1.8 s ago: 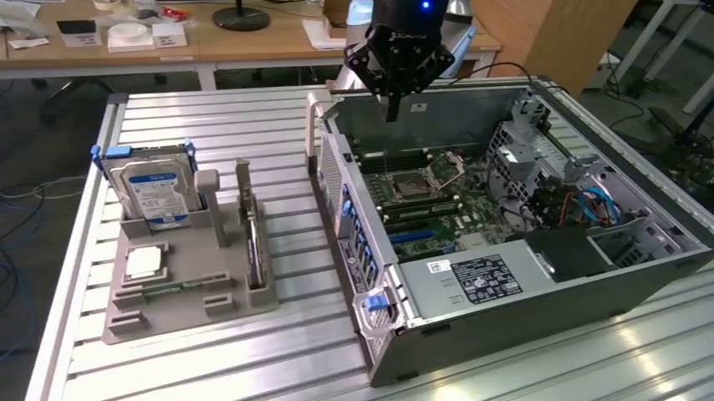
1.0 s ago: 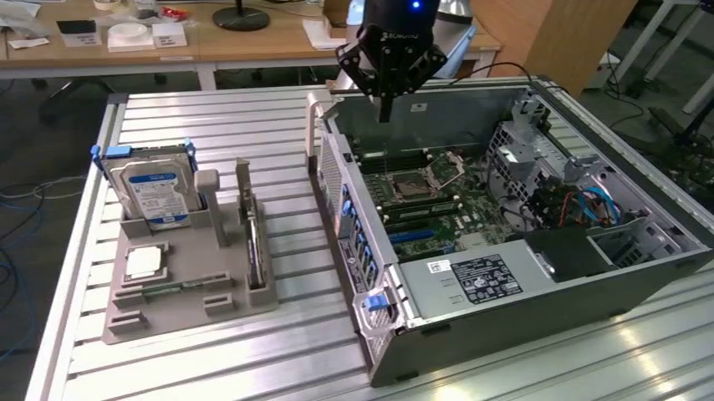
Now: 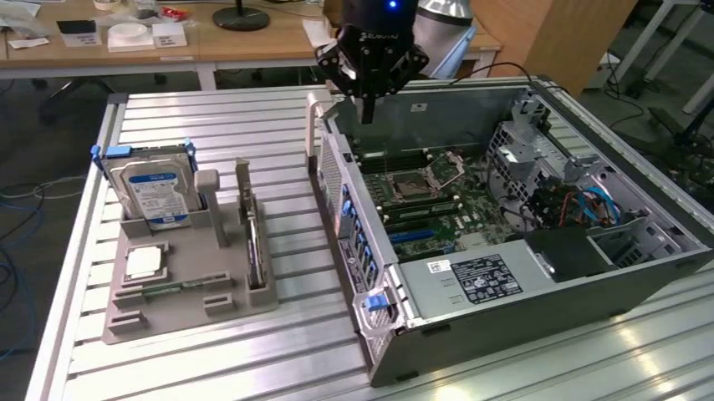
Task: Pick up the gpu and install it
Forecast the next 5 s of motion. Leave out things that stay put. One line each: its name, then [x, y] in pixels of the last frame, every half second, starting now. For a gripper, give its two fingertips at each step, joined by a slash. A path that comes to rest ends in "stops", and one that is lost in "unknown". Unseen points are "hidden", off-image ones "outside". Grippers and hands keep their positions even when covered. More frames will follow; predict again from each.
gripper: [361, 120]/[361, 120] [353, 120]/[353, 120] [347, 121]/[346, 121] [341, 121]/[340, 121] [335, 122]/[334, 122] [329, 122]/[329, 122] [324, 122]/[324, 122] [318, 123]/[317, 123] [312, 123]/[311, 123] [307, 124]/[306, 124] [302, 124]/[302, 124]

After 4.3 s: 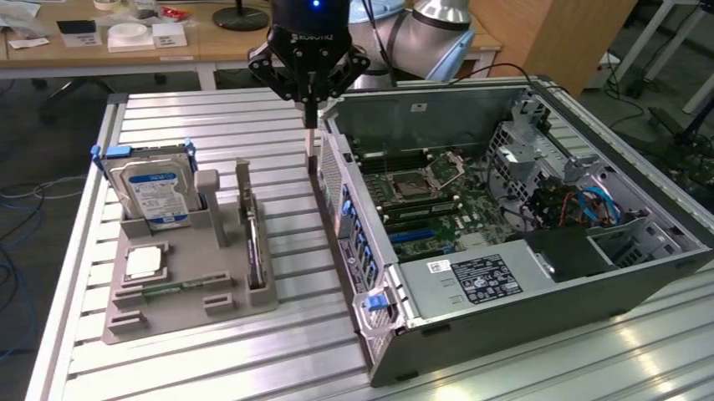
gripper: [309, 124]/[308, 124] [304, 124]/[304, 124] [299, 124]/[299, 125] [294, 125]/[294, 125] [289, 126]/[288, 126] [282, 126]/[281, 126] [275, 127]/[274, 127] [268, 128]/[267, 128] [261, 130]/[260, 130] [253, 133]/[253, 133] [245, 137]/[245, 137]

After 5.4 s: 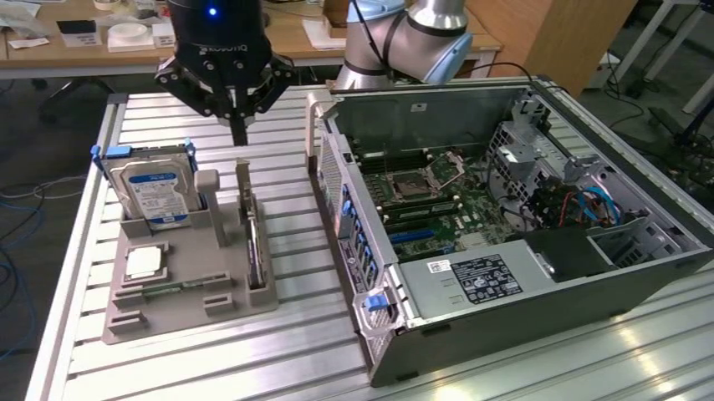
gripper: [240, 139]/[239, 139] [235, 141]/[234, 141] [231, 143]/[231, 143] [228, 145]/[228, 145] [228, 145]/[227, 145] [228, 145]/[227, 145] [228, 145]/[227, 145] [237, 144]/[218, 146] [245, 143]/[210, 146] [248, 149]/[208, 153] [249, 156]/[209, 160]

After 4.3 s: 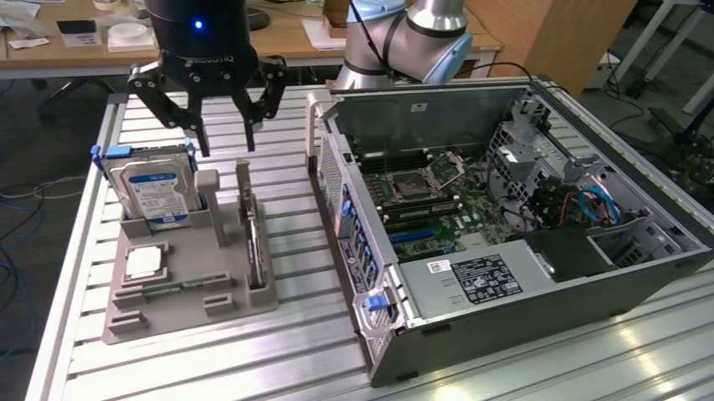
gripper: [248, 146]/[207, 150] [249, 154]/[209, 158] [250, 159]/[210, 163] [251, 165]/[212, 169] [253, 170]/[214, 174] [255, 176]/[216, 181] [256, 182]/[218, 186] [257, 187]/[220, 192] [257, 192]/[221, 196] [258, 197]/[222, 201] [258, 202]/[223, 206]

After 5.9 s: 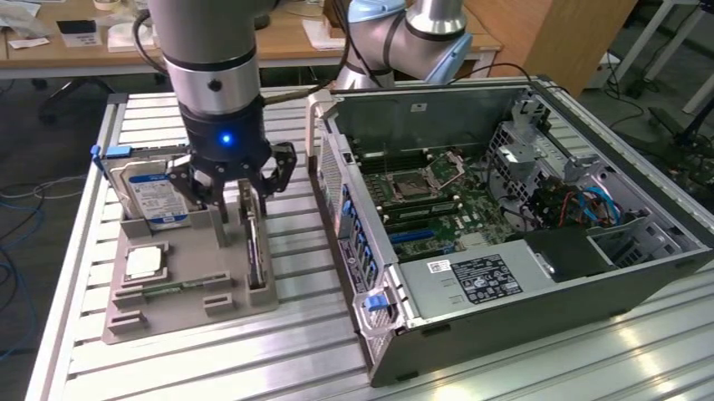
gripper: [260, 212]/[225, 217] [261, 216]/[227, 221] [262, 221]/[229, 226] [263, 226]/[230, 231] [265, 230]/[232, 236] [265, 235]/[233, 240] [265, 239]/[233, 244] stops

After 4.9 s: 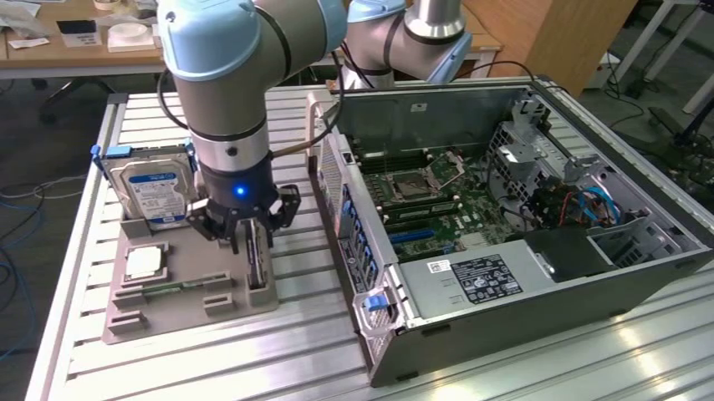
graphics card: [252, 237] [252, 237] [252, 237] [252, 237] [252, 237] [252, 237] [252, 237] [252, 236] [252, 233] [250, 226] [249, 222]
gripper: [266, 242]/[235, 247] [266, 243]/[235, 248] [263, 244]/[238, 248] [262, 244]/[239, 248] [258, 245]/[244, 248] [258, 246]/[245, 248] [258, 246]/[245, 248] [258, 246]/[245, 248] [258, 241]/[244, 243] [257, 234]/[243, 236] [256, 225]/[242, 227]

